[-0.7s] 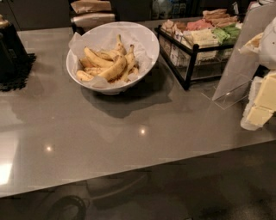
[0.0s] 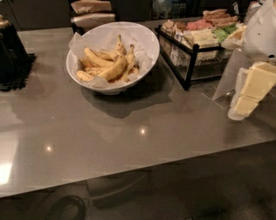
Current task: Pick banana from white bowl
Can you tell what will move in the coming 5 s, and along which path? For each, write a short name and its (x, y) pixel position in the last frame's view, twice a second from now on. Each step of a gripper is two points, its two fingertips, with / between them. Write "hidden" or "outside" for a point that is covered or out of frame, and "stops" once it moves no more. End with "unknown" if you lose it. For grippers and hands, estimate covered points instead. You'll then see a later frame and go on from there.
robot gripper with yellow fingers: (223, 46)/(234, 117) (158, 32)/(188, 91) (117, 15)/(155, 73) (104, 9)/(143, 67) (119, 27)/(154, 78) (118, 28)/(148, 74) (114, 40)/(131, 64) (108, 50)/(115, 59) (97, 52)/(109, 67) (93, 43)/(121, 76) (93, 37)/(125, 76)

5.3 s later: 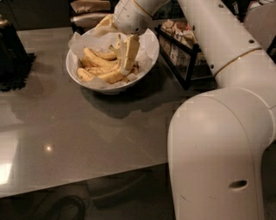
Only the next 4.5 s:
yellow banana: (116, 72) (116, 72) (116, 73) (117, 73) (118, 73) (118, 70) (119, 64) (121, 59) (119, 55) (118, 58)
robot gripper with yellow fingers: (93, 34)/(124, 73) (96, 47)/(123, 81) (97, 63)/(119, 89) (103, 69)/(118, 87) (109, 74)/(117, 86) (110, 69)/(117, 81) (111, 64)/(118, 75) (113, 58)/(119, 70) (112, 54)/(118, 66) (112, 54)/(119, 67)

